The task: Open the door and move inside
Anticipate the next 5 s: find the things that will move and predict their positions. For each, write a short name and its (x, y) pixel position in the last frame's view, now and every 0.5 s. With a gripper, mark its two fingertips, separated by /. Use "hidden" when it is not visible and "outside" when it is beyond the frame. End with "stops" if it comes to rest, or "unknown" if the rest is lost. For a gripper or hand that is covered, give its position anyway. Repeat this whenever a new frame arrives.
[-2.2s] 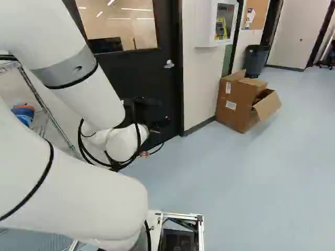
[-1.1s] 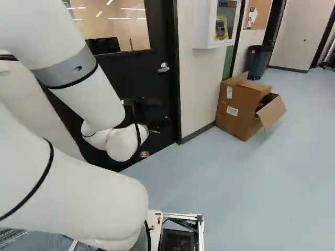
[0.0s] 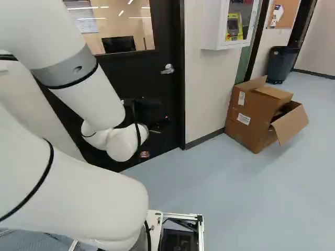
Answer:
black door with window: (119, 75) (123, 75) (127, 75) (125, 76) (121, 77) (117, 79) (114, 81) stops
robot gripper: (169, 119)/(162, 118) (169, 119)/(162, 118) (169, 119)/(162, 118) (169, 119)/(162, 118) (169, 119)/(162, 118) (169, 119)/(162, 118) (169, 118)/(162, 117) (169, 115)/(162, 114) (169, 108)/(162, 106) (169, 100)/(162, 99) (169, 92)/(163, 91)

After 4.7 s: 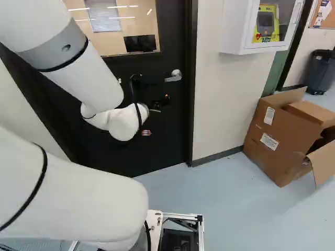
robot gripper: (169, 97)/(162, 96) (169, 88)/(163, 87) (170, 80)/(164, 79) (170, 74)/(165, 73) (170, 70)/(165, 69) (171, 69)/(166, 68) (173, 72)/(168, 71) (174, 77)/(169, 76) (174, 82)/(170, 81) (174, 86)/(170, 85) (175, 89)/(171, 88)

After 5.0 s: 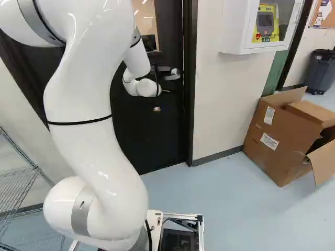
black door with window: (113, 80) (113, 80) (113, 80) (111, 79) (110, 79) (109, 78) (107, 77) (106, 77) (104, 76) (102, 76) (101, 75)
robot gripper: (175, 89)/(171, 88) (177, 91)/(172, 89) (176, 91)/(172, 89) (174, 89)/(170, 87) (170, 88)/(165, 86) (163, 86)/(159, 85) (157, 85)/(153, 84) (151, 84)/(147, 83) (146, 84)/(142, 83) stops

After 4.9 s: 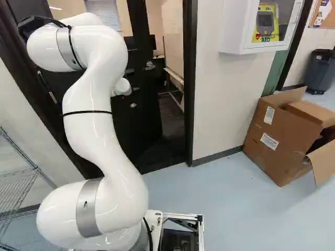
robot gripper: (145, 84)/(141, 83) (148, 85)/(143, 84) (151, 85)/(146, 84) (154, 86)/(149, 85) (157, 87)/(153, 86) (162, 89)/(157, 88) (167, 90)/(161, 89) (168, 91)/(163, 90) (170, 92)/(164, 91) stops

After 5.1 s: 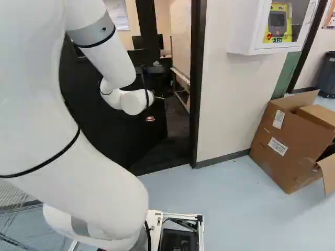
black door with window: (106, 75) (114, 76) (121, 79) (121, 82) (121, 84) (120, 85) (120, 86) (120, 86) (120, 86) (118, 85) (115, 84)
robot gripper: (171, 93)/(165, 92) (171, 93)/(165, 92) (171, 93)/(165, 92) (171, 93)/(165, 92) (171, 93)/(165, 92) (171, 93)/(165, 92) (171, 92)/(165, 91) (170, 92)/(165, 91) (169, 92)/(164, 91) (166, 91)/(161, 90) (162, 90)/(157, 89)

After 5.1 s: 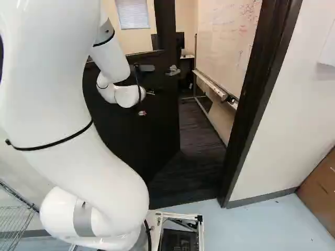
black door with window: (114, 84) (110, 83) (106, 82) (100, 81) (94, 81) (88, 81) (83, 81) (77, 82) (72, 82) stops
robot gripper: (161, 89)/(156, 88) (156, 88)/(150, 87) (151, 86)/(145, 85) (144, 85)/(139, 84) (137, 84)/(132, 83) (129, 84)/(125, 83) (124, 84)/(120, 84) (119, 84)/(114, 84) (117, 84)/(112, 84) (124, 84)/(120, 84) (130, 84)/(125, 83)

